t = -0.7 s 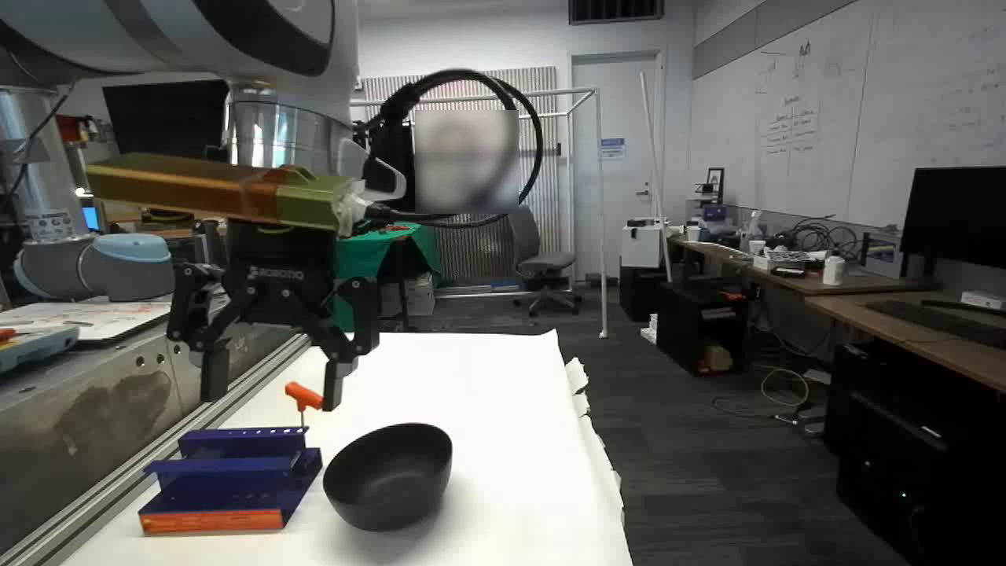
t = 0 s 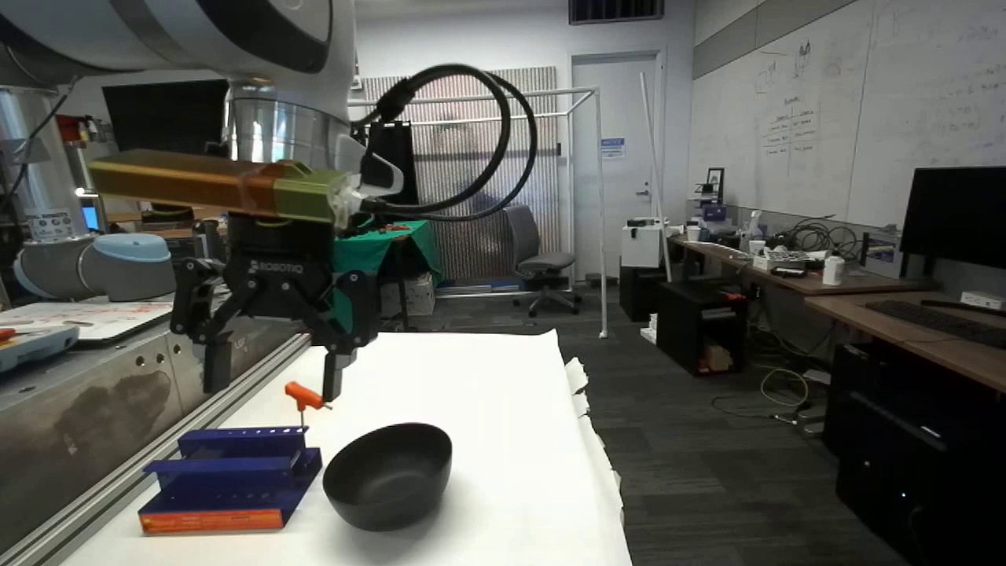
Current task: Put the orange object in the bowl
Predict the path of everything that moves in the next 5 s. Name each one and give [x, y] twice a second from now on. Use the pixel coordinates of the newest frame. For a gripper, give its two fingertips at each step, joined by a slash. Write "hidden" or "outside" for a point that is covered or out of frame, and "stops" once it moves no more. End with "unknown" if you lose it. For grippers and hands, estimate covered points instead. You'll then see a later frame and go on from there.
orange T-handle hex key: [305, 414] [305, 414] [305, 414] [305, 414] [301, 406] [322, 398] [351, 389] [363, 435] [368, 488] [374, 519] [375, 519]
gripper: [330, 402]/[222, 395] [307, 383]/[219, 389] [327, 384]/[258, 395] [334, 401]/[276, 411] [317, 409]/[297, 413] [297, 360]/[282, 362] [345, 341]/[331, 346] [377, 429]/[363, 435] [370, 442]/[326, 458] [339, 404]/[265, 413] [313, 372]/[232, 367]

